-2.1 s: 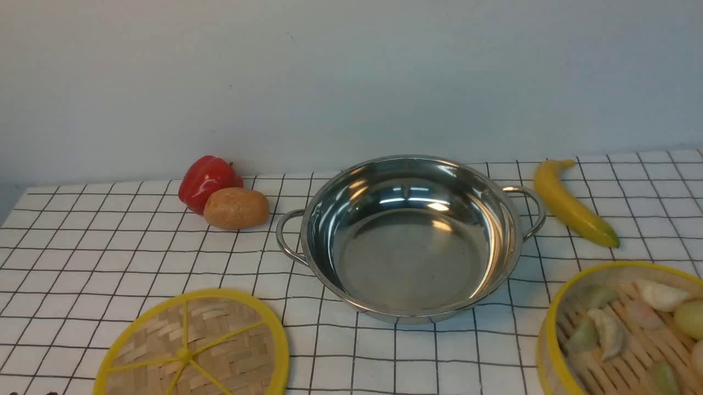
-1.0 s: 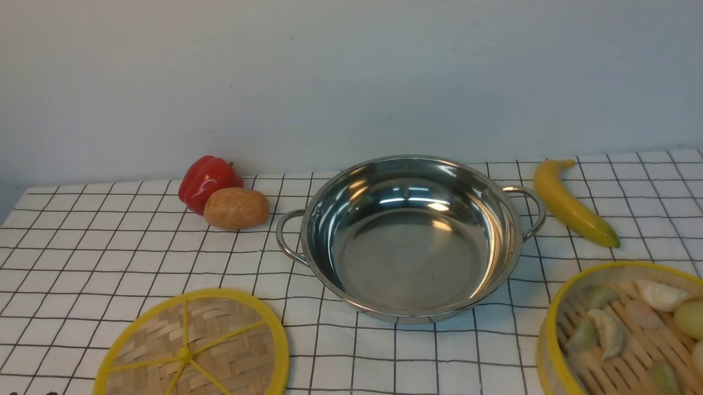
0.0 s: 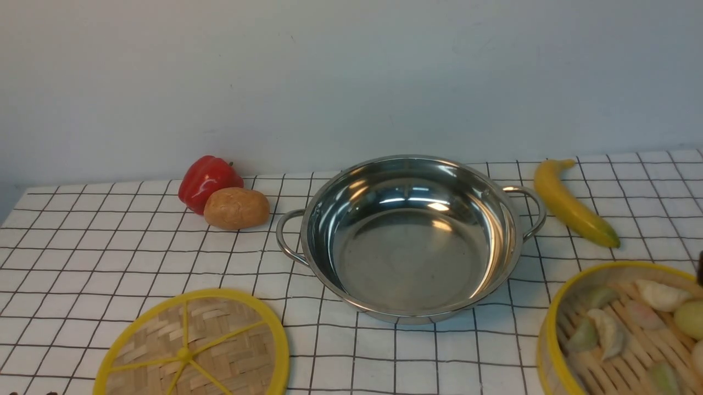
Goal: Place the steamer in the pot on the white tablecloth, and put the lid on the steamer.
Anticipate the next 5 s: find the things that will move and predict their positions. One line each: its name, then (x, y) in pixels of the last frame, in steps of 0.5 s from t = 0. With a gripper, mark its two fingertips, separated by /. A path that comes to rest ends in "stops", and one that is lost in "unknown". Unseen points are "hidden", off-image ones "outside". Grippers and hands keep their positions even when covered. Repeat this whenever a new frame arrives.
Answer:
bamboo steamer with dumplings: (640, 342) (640, 342) (640, 342) (643, 343) (654, 344) (666, 346) (620, 241) (524, 209) (428, 178) (420, 196) (417, 220)
robot's right gripper: outside (673, 386)/(693, 371) outside/(634, 392) outside outside outside (596, 248)/(600, 241) (445, 205)/(447, 198) (413, 241)/(414, 234) (405, 254)/(406, 248) (400, 279)/(402, 273)

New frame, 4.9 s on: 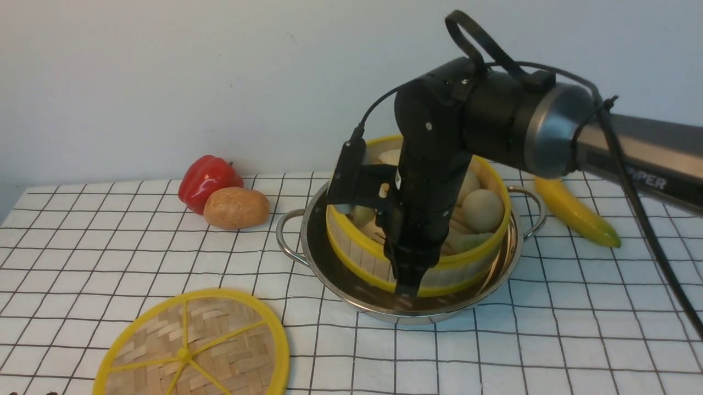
bamboo steamer with dumplings: (417, 216) (415, 234) (412, 237) stops
robot's right gripper: (402, 272)/(404, 266) (399, 289)/(401, 283) (397, 295)/(399, 286) (393, 286)/(401, 256) (447, 145)/(455, 129) outside outside outside outside outside outside

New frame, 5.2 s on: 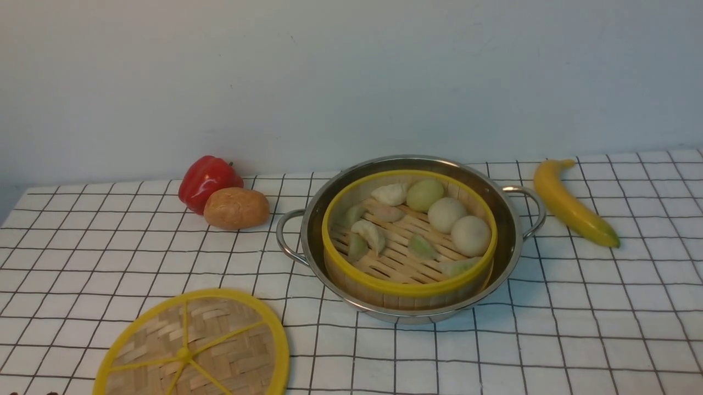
yellow-rimmed woven lid: (190, 363) (190, 363) (190, 363) (190, 363) (190, 363) (190, 363) (190, 363) (190, 363) (189, 363) (182, 362) (169, 241)
robot's left gripper: outside (17, 393)/(49, 394) outside (3, 355)/(36, 357) (115, 341)/(137, 348) (172, 335)/(202, 342) (170, 342)/(194, 347) (169, 353)/(192, 358) (175, 348)/(193, 352) (179, 353)/(188, 355) (147, 194)/(156, 199)

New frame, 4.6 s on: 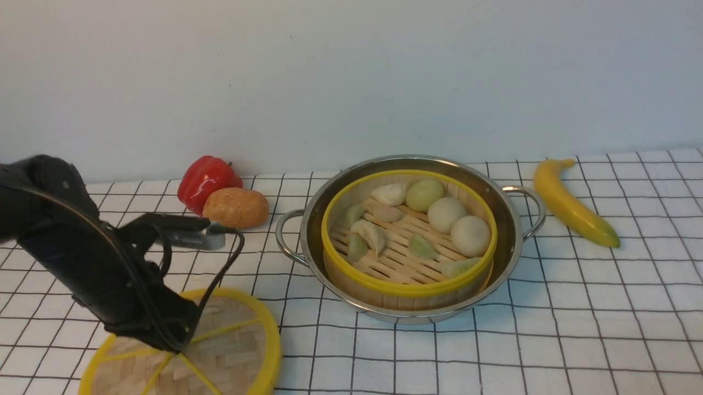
yellow-rimmed woven lid: (179, 361) (167, 211) (308, 199) (392, 194) (402, 206) (410, 215) (412, 217) stops
robot's left gripper: (174, 347)/(183, 349) (156, 177)/(163, 183) (304, 172)/(308, 181) (387, 170)/(387, 180) (407, 183)/(405, 193) (412, 187)/(410, 197) (416, 183)/(414, 193) (428, 188)/(425, 198) (421, 179)/(420, 189) (413, 179)/(412, 189) (416, 187)/(415, 197)

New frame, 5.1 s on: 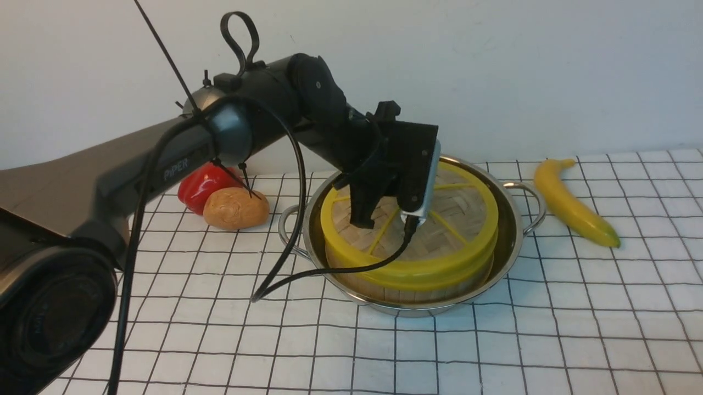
robot's left gripper: (418, 187)/(415, 197) (427, 189)/(425, 198) (439, 191)/(437, 199) (430, 187)/(429, 192) (428, 189)/(428, 189) (419, 194)/(419, 195) (401, 195)/(401, 195) (404, 156)/(404, 157) (390, 172)/(390, 174) (377, 184)/(377, 187) (360, 194)/(361, 198)

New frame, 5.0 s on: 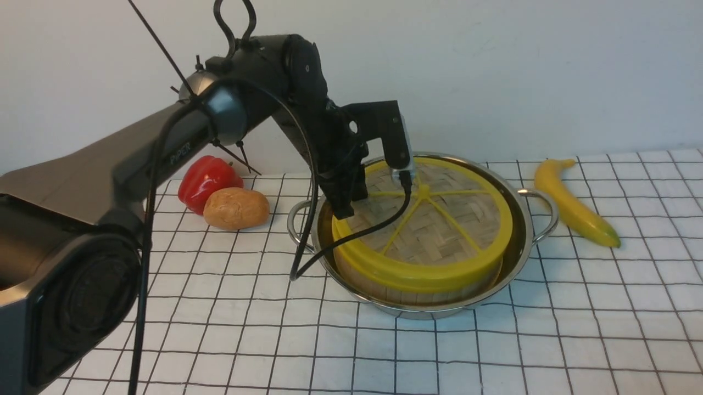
robot's left gripper: (360, 194)/(361, 198) (344, 189)/(344, 194) (352, 183)/(352, 187) (350, 187)/(350, 191) (315, 198)/(316, 202) (292, 130)/(294, 135) outside outside outside outside (24, 351)/(39, 352)

